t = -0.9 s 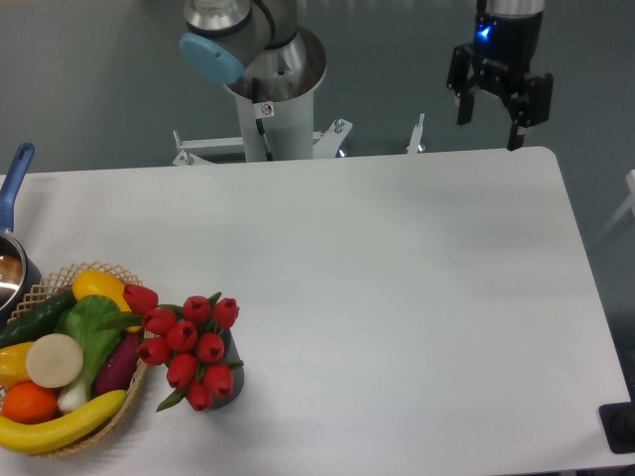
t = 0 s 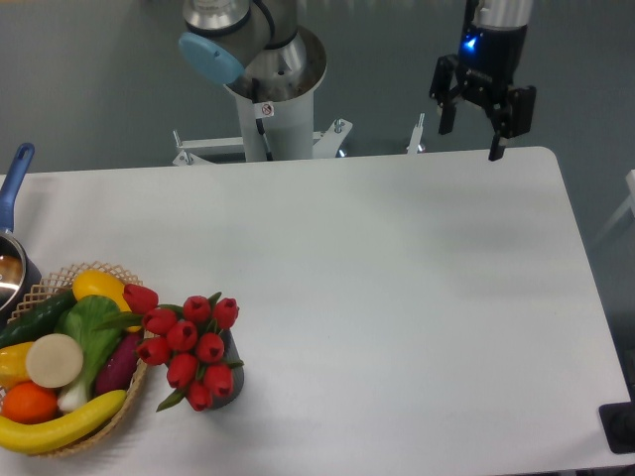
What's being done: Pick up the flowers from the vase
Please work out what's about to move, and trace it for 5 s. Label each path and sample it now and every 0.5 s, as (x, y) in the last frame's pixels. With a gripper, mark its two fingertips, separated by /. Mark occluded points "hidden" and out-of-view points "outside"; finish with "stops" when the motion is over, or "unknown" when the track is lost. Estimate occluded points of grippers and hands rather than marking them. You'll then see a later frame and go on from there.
red tulip bouquet: (189, 349) (189, 349) (189, 349) (189, 349) (189, 349) (189, 349) (189, 349) (183, 347) (179, 340) (180, 326) (189, 293)
gripper: (489, 158)/(443, 134) (452, 183)/(401, 158) (364, 235)/(316, 201) (302, 277)/(258, 235) (270, 324)/(228, 277) (244, 352)/(206, 302) (216, 364)/(183, 312) (199, 359)/(177, 323) (200, 352)/(185, 328) (193, 337)/(174, 313) (202, 317)/(177, 291)

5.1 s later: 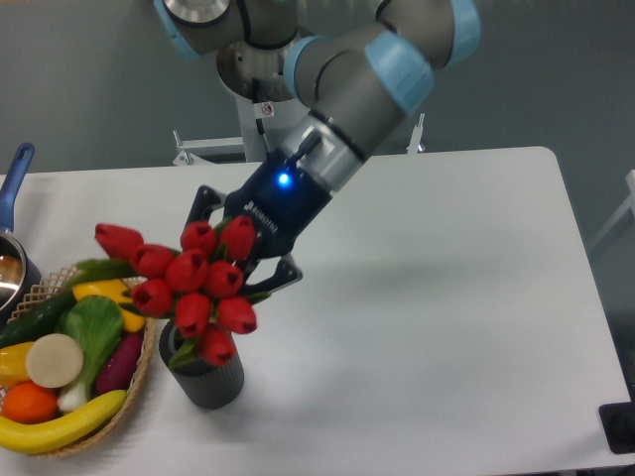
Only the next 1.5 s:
red tulip bouquet: (190, 290) (312, 253) (437, 224) (495, 211)
gripper: (202, 314)/(176, 287) (258, 281)/(226, 255) (439, 259)/(402, 242) (505, 239)/(467, 225)

